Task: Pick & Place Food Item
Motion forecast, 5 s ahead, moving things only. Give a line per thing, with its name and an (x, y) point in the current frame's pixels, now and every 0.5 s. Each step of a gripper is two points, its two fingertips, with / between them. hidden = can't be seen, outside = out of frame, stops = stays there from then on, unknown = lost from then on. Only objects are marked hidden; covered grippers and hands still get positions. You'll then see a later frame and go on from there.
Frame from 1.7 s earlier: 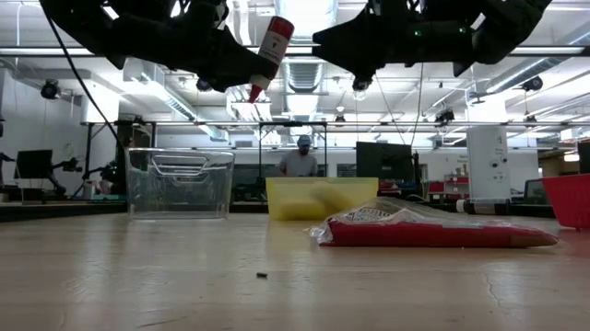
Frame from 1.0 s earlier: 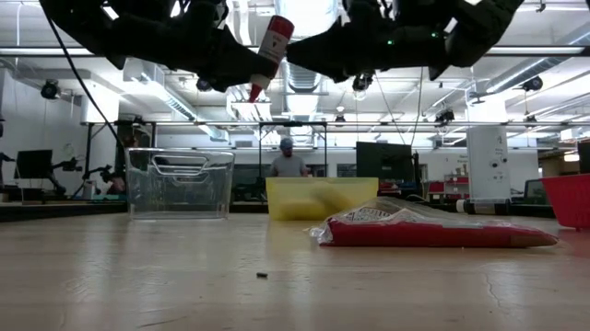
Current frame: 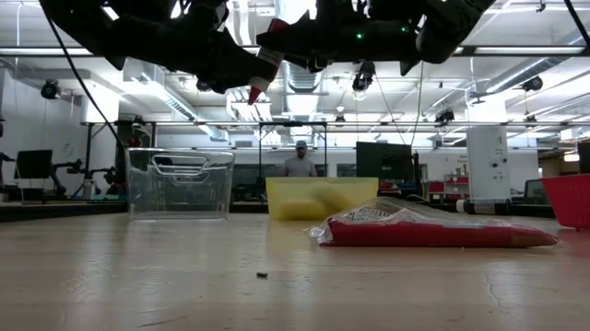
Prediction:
red squeeze bottle: (269, 57) (269, 57) (269, 59) (269, 60) (269, 60) (270, 63) (272, 68) (347, 75) (463, 54) (551, 58) (573, 99)
robot's left gripper: (272, 76)/(273, 70) (272, 76)/(273, 70) (272, 78)/(273, 72) (271, 78)/(274, 68) (271, 79)/(274, 67) (262, 87)/(264, 77) (217, 64)/(215, 50) (214, 72)/(211, 59) stops
robot's right gripper: (257, 40)/(260, 47) (257, 41)/(259, 46) (258, 42)/(260, 46) (258, 42)/(260, 47) (258, 42)/(260, 47) (258, 45)/(260, 50) (258, 46)/(260, 51) (316, 93)/(320, 101) (431, 61)/(442, 69) (519, 75)/(533, 78) (575, 121)/outside

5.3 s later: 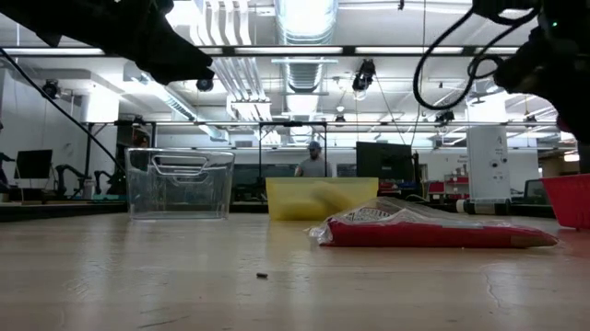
red squeeze bottle: (586, 123) (588, 138) (588, 158) (588, 163) (586, 163) (584, 164) (583, 164) hidden hidden hidden hidden
robot's right gripper: (588, 142)/outside outside outside outside outside outside outside outside (588, 185)/outside outside (416, 80)/(428, 99)

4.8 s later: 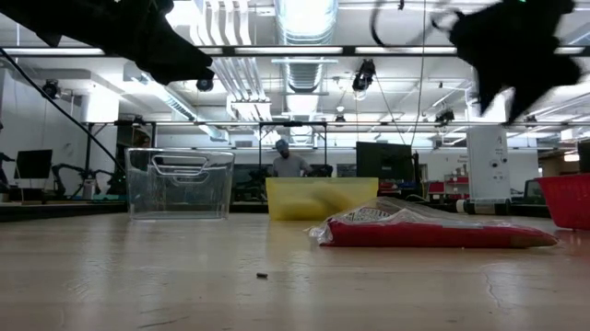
robot's right gripper: (489, 119)/(514, 129) (365, 33)/(368, 56) (363, 68)/(374, 81) (439, 78)/(459, 79) (455, 97)/(472, 93) (462, 141)/(477, 133) (462, 171)/(475, 164) (465, 197)/(477, 188) (476, 214)/(486, 204) stops

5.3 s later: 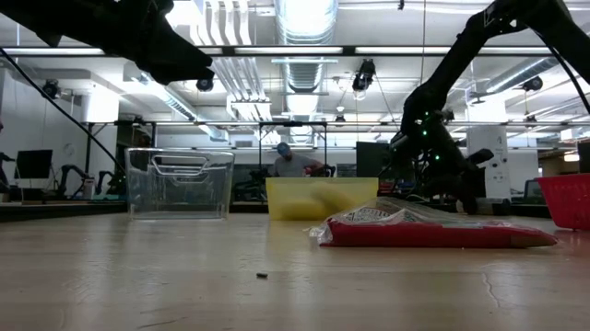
black squeeze bottle: (481, 207) (485, 191) (464, 149) (468, 94) (539, 80) (577, 96) (585, 124) (586, 145) (585, 161) (584, 175) (584, 175)
robot's right gripper: (478, 212)/(485, 206) (485, 199)/(493, 193) (454, 151)/(464, 149) (456, 93)/(469, 96) (509, 75)/(526, 82) outside outside outside outside outside (577, 141)/outside

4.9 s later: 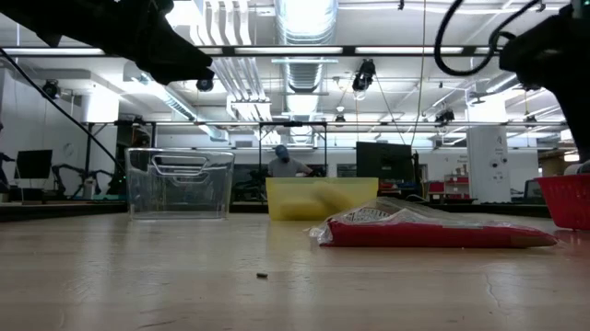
robot's left gripper: (213, 74)/(210, 63) (213, 75)/(210, 63) (213, 74)/(210, 63) (213, 74)/(210, 63) (213, 74)/(210, 63) (213, 75)/(210, 63) (213, 75)/(210, 64) (211, 79)/(212, 60) (191, 79)/(193, 61) (152, 54)/(157, 33) (85, 80)/(63, 56)
robot's right gripper: (588, 149)/outside (520, 99)/(545, 104) (464, 88)/(476, 92) (439, 110)/(451, 112) (418, 123)/(429, 124) stops

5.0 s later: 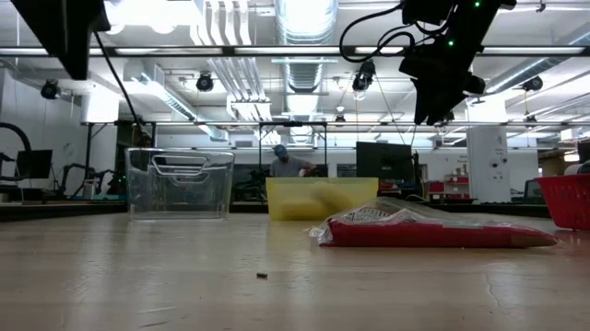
robot's left gripper: (85, 80)/(63, 56) (55, 78)/(8, 32) (84, 37)/outside (75, 28)/outside (24, 61)/outside outside outside outside outside outside outside

